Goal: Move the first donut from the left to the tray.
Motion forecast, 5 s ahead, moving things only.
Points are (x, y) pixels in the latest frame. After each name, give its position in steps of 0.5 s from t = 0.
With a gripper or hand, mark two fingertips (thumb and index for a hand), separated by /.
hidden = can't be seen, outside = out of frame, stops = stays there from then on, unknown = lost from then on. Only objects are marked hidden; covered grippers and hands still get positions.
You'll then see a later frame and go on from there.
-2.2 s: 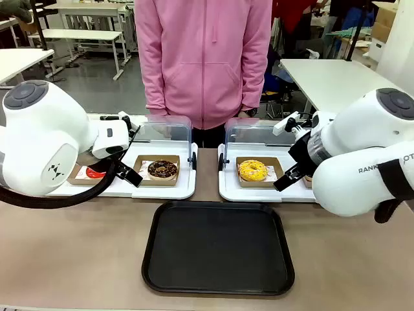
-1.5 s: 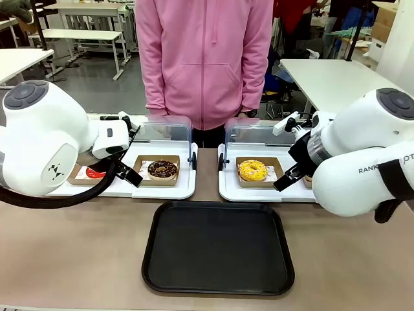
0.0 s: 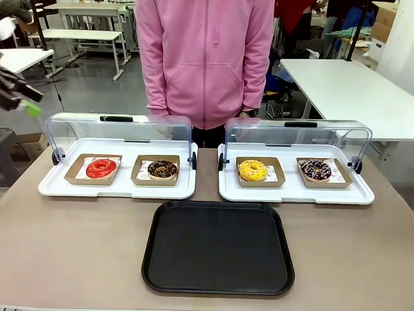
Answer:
robot's left gripper: (37, 116)/(41, 100) (10, 125)/(19, 107) (7, 114)/(16, 96) stops

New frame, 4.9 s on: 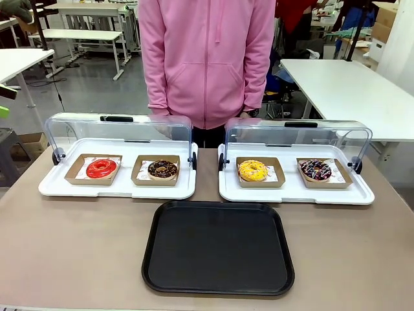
hand on the left: (171, 132)/(169, 137) (172, 132)/(169, 137) (172, 132)/(169, 137) (172, 131)/(169, 137) (172, 131)/(169, 137) (166, 125)/(163, 134) (119, 104)/(115, 120) (93, 98)/(89, 114) (94, 102)/(89, 117) stops
hand on the right: (237, 130)/(239, 137) (237, 130)/(239, 137) (237, 130)/(239, 136) (237, 130)/(239, 136) (237, 130)/(239, 136) (237, 130)/(239, 136) (236, 130)/(238, 136) (233, 129)/(235, 136) (229, 128)/(232, 135) (227, 129)/(230, 136) (234, 130)/(236, 136)

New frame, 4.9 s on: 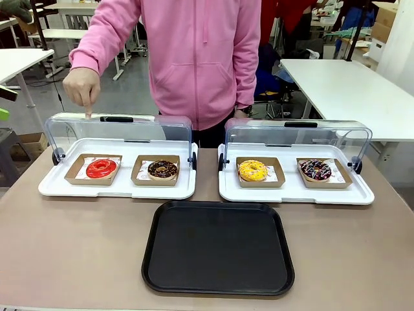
hand on the left: (93, 102)/(89, 119) (93, 102)/(89, 118) (93, 102)/(89, 118) (93, 102)/(89, 118) (92, 102)/(89, 118) (93, 102)/(89, 118) (93, 102)/(89, 118) (93, 102)/(89, 118) (93, 102)/(89, 118) (94, 102)/(89, 118) (143, 112)/(137, 123)
robot's left gripper: (7, 116)/(16, 97) (18, 138)/(34, 115) (47, 167)/(60, 140) (64, 182)/(76, 158) (70, 182)/(81, 158) (67, 184)/(78, 162) (72, 184)/(82, 161) (74, 187)/(84, 165) (77, 182)/(81, 174) (75, 182)/(77, 178) (75, 181)/(76, 180)

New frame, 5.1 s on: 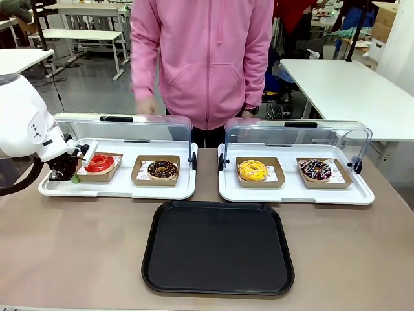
red donut in a cardboard box: (96, 166) (98, 160) (105, 149) (125, 150) (147, 158) (155, 164) (173, 183) (195, 205) (216, 227) (219, 236) (218, 240)
hand on the left: (155, 115)/(149, 124) (170, 130)/(166, 136) (171, 130)/(168, 136) stops
robot's left gripper: (75, 181)/(76, 180) (77, 178)/(77, 177) (84, 161)/(84, 160) (99, 170)/(100, 169) (124, 176)/(124, 176) (125, 178)/(125, 178) (183, 216)/(183, 216) (206, 257)/(206, 257) (201, 259)/(201, 258) (199, 264)/(199, 263) (197, 278)/(201, 253)

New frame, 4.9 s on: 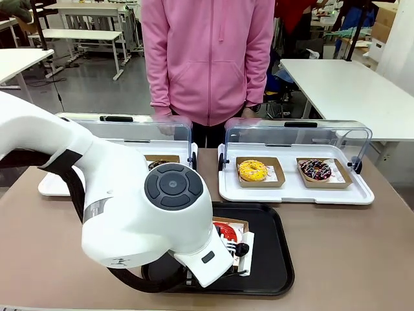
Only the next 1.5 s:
robot's left gripper: (196, 283)/(201, 250) (196, 271)/(198, 240) (179, 255)/(185, 217) (180, 259)/(186, 221)

